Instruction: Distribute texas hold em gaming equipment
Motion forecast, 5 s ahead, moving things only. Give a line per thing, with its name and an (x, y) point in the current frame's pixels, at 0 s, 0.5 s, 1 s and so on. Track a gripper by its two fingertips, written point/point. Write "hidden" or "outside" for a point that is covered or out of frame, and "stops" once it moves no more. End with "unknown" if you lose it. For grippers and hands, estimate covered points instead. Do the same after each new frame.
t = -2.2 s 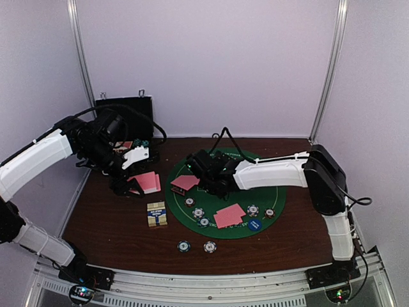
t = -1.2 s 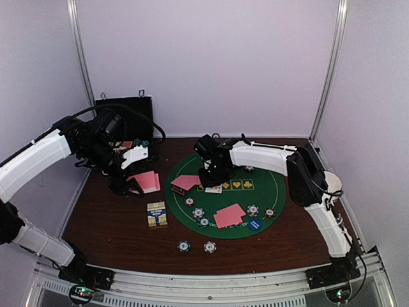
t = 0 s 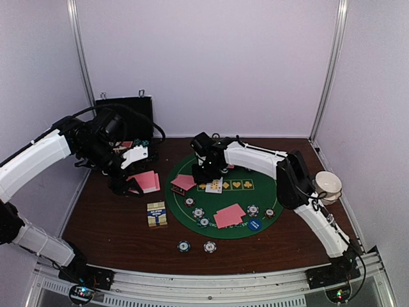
robot's right gripper: (199, 183)/(199, 183) (191, 185)/(191, 185) (195, 187)/(196, 187) (223, 174)/(225, 174) (223, 182)/(223, 182) (217, 182)/(217, 182) (204, 154)/(227, 158) (169, 171)/(188, 183) (152, 176)/(166, 192) (141, 175)/(153, 192) (141, 181)/(152, 195)

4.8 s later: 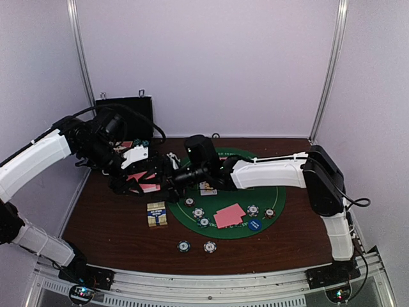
red-backed number card: (142, 180) (147, 180) (151, 180) (156, 179) (160, 179) (167, 178) (170, 177) (171, 183) (166, 202) (169, 210) (199, 167)
six of spades card: (146, 181) (146, 181) (147, 182) (149, 182) (151, 183) (157, 184) (160, 184) (164, 189) (174, 220) (127, 246) (114, 254)
robot's right gripper: (140, 182)/(151, 197) (147, 179)/(156, 190) (155, 179)/(157, 183) (160, 181)/(160, 181) (165, 179)/(165, 179) (171, 179)/(171, 179) (175, 174)/(175, 174) (176, 182)/(176, 182) (167, 206)/(168, 207) (167, 211)/(167, 211) (214, 164)/(214, 164)

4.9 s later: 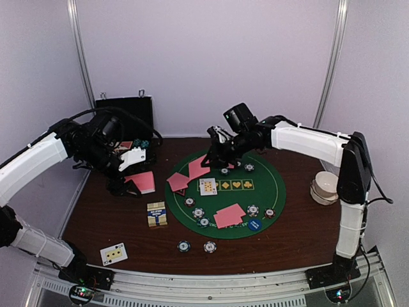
red-backed number card: (199, 167) hidden hidden hidden (217, 186) stops
robot's right gripper: (201, 167)/(201, 167) (224, 170)/(224, 170) (218, 177)/(218, 177) (216, 193)/(219, 180) (215, 175)/(231, 153) (201, 150)/(226, 149) (167, 172)/(186, 185) (145, 180)/(162, 195) (132, 179)/(146, 195) (130, 182)/(141, 196) (137, 182)/(146, 193)

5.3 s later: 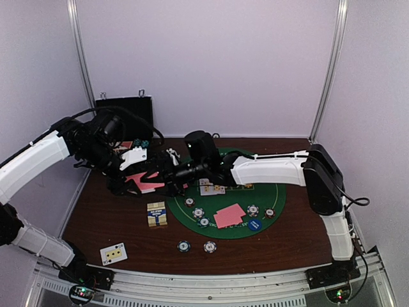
red-backed court card: (148, 180) (151, 179) (152, 179) (158, 176) (194, 163) (223, 158) hidden hidden hidden (221, 185) (221, 185)
robot's right gripper: (142, 180)/(150, 191) (147, 178)/(155, 189) (153, 176)/(156, 180) (161, 179)/(161, 179) (200, 163)/(200, 163) (229, 159)/(229, 159) (229, 171)/(229, 171) (222, 181)/(222, 180) (224, 194)/(225, 176) (223, 177)/(232, 153) (209, 164)/(231, 148)

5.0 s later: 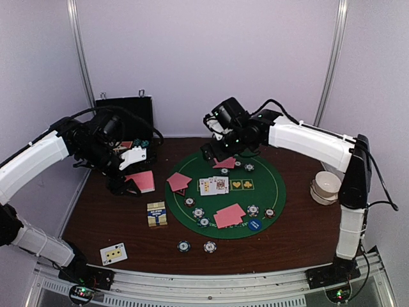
red-backed playing card: (140, 181) (140, 180) (140, 179) (141, 179) (144, 180) (149, 180) (152, 179) (154, 178) (179, 166) (217, 165) (239, 175)
robot's right gripper: (205, 158)/(228, 146) (170, 167)/(188, 179) (149, 176)/(164, 192) (137, 175)/(150, 190) (140, 179)/(149, 189) (150, 177)/(155, 182) (158, 177)/(161, 180) (160, 176)/(160, 176) (185, 160)/(185, 160) (231, 158)/(231, 158) (244, 174)/(244, 174)

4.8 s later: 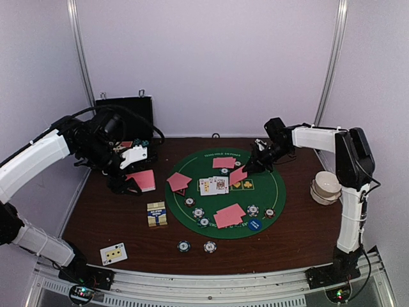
red-backed playing card: (141, 180) (141, 180) (141, 180) (141, 179) (142, 179) (142, 178) (142, 178) (145, 178) (148, 177) (153, 176) (160, 174)
robot's right gripper: (244, 171)/(244, 171) (246, 172)/(246, 172) (246, 173)/(251, 176) (244, 159)/(256, 163) (179, 165)/(194, 173) (151, 177)/(166, 188) (140, 174)/(152, 186) (144, 179)/(150, 186) (153, 177)/(156, 181) (158, 177)/(158, 177) (171, 172)/(171, 172)

